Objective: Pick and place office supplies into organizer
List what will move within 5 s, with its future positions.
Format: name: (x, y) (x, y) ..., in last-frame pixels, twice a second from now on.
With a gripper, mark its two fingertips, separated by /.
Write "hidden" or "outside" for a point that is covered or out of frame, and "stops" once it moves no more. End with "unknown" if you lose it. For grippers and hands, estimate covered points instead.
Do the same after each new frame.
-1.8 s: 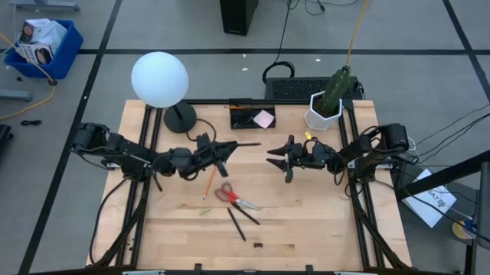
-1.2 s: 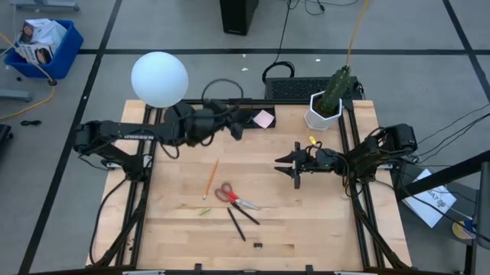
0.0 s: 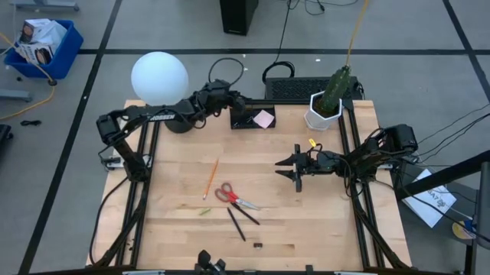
red-handled scissors: (234, 197) (234, 197) (234, 197) (234, 197) (234, 197) (234, 197) (234, 193) (241, 190) (246, 189) stops
robot's left gripper: (237, 92)/(239, 93) (244, 97)/(245, 98) (260, 130)/(261, 131) (247, 157)/(247, 158) (239, 173)/(239, 175) stops
robot's right gripper: (274, 171)/(274, 165) (274, 171)/(275, 165) (274, 184)/(274, 178) (265, 199)/(265, 192) (240, 202)/(241, 195) (229, 199)/(230, 192) (241, 192)/(242, 186) (245, 192)/(245, 185) (239, 178)/(240, 172) (236, 181)/(237, 175) (241, 182)/(241, 177)

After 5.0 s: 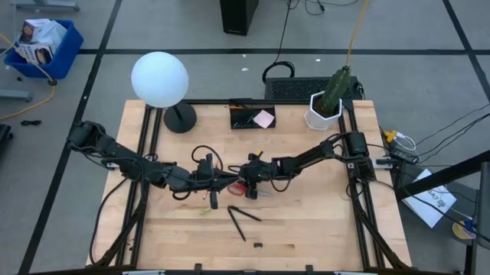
red-handled scissors: (246, 189) (253, 185) (260, 182) (264, 181) (263, 182) (261, 184) (261, 184) (262, 183) (264, 181) (262, 179) (259, 177)
robot's right gripper: (241, 182)/(241, 177) (245, 180)/(245, 180) (246, 174)/(246, 174) (257, 166)/(257, 166) (256, 174)/(256, 173) (257, 201)/(256, 195) (253, 200)/(252, 194) (253, 197)/(252, 191) (253, 192)/(253, 191) (251, 189)/(250, 189) (248, 187)/(248, 187)

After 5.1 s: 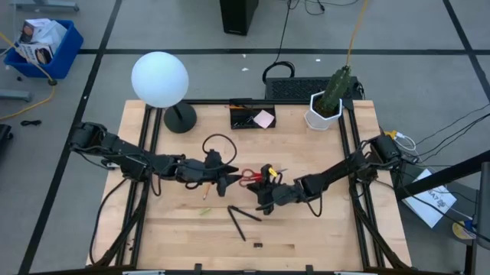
red-handled scissors: (259, 176) (254, 176) (251, 176) (250, 174) (249, 155) (241, 120) (238, 107) (236, 103) (231, 100) stops
robot's left gripper: (239, 170)/(242, 176) (238, 170)/(241, 177) (239, 170)/(241, 175) (241, 173)/(241, 174) (240, 153)/(240, 154) (229, 112)/(230, 113) (231, 100)/(232, 101) (230, 94)/(231, 95) (229, 96)/(230, 98) (235, 93)/(236, 95) (237, 93)/(239, 97)
robot's right gripper: (247, 187)/(247, 186) (242, 186)/(242, 186) (239, 187)/(239, 187) (243, 187)/(243, 186) (264, 205)/(263, 203) (272, 200)/(273, 198) (272, 200)/(272, 198) (272, 200)/(272, 198) (272, 199)/(272, 198) (271, 195)/(271, 194) (272, 195)/(272, 193)

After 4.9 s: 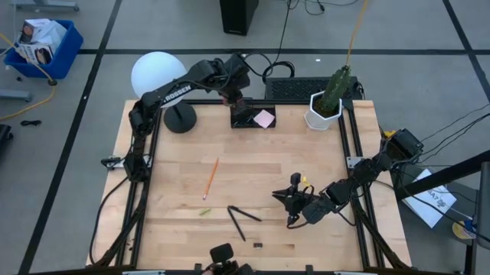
black pen: (245, 213) (245, 213) (245, 213) (245, 213) (245, 213) (245, 213) (245, 213) (245, 207) (248, 200) (254, 191) (260, 182)
robot's left gripper: (237, 95)/(238, 97) (240, 96)/(243, 101) (243, 119)/(248, 125) (244, 154)/(248, 162) (237, 170)/(239, 176) stops
robot's right gripper: (272, 194)/(273, 193) (272, 195)/(272, 193) (271, 208)/(271, 204) (269, 213)/(269, 202) (262, 219)/(262, 209) (254, 225)/(254, 215) (255, 212)/(256, 205) (262, 202)/(263, 198) (262, 202)/(262, 201) (265, 194)/(265, 193) (271, 184)/(271, 183)

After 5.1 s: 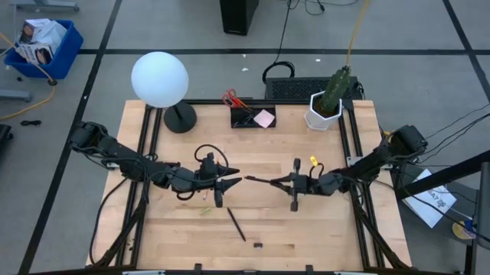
black pen: (261, 180) (258, 178) (254, 175) (251, 173) (249, 165) (247, 157) (248, 111) (247, 100) (246, 101) stops
robot's left gripper: (240, 171)/(242, 178) (240, 171)/(242, 178) (241, 166)/(243, 174) (243, 166)/(245, 170) (247, 169)/(247, 171) (243, 152)/(244, 154) (242, 112)/(243, 113) (243, 97)/(244, 98) (247, 89)/(248, 90) (244, 90)/(248, 93) (247, 102)/(253, 105)
robot's right gripper: (271, 183)/(271, 182) (266, 179)/(266, 178) (259, 176)/(259, 174) (257, 174)/(257, 173) (260, 183)/(260, 177) (277, 194)/(277, 186) (285, 191)/(284, 184) (285, 188)/(284, 181) stops

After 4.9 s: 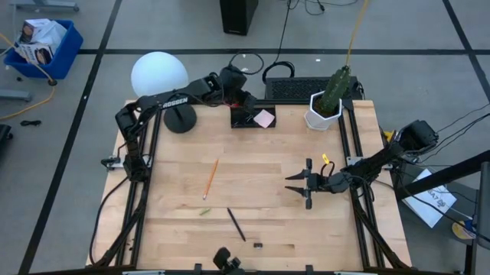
small black binder clip: (258, 245) (258, 245) (258, 245) (258, 245) (258, 245) (254, 235) (253, 235) (252, 233) (251, 232) (247, 230) (247, 218)
robot's left gripper: (244, 94)/(251, 98) (259, 128)/(263, 133) (265, 163)/(267, 167) (255, 165)/(257, 170) (254, 172)/(255, 176) (254, 180)/(254, 185) stops
robot's right gripper: (285, 186)/(285, 180) (285, 193)/(285, 187) (277, 220)/(276, 213) (265, 247)/(263, 240) (255, 258)/(253, 250) (254, 254)/(253, 246) (257, 244)/(256, 237) (254, 239)/(253, 232) (252, 232)/(252, 226) (249, 227)/(249, 227) (247, 217)/(247, 217)

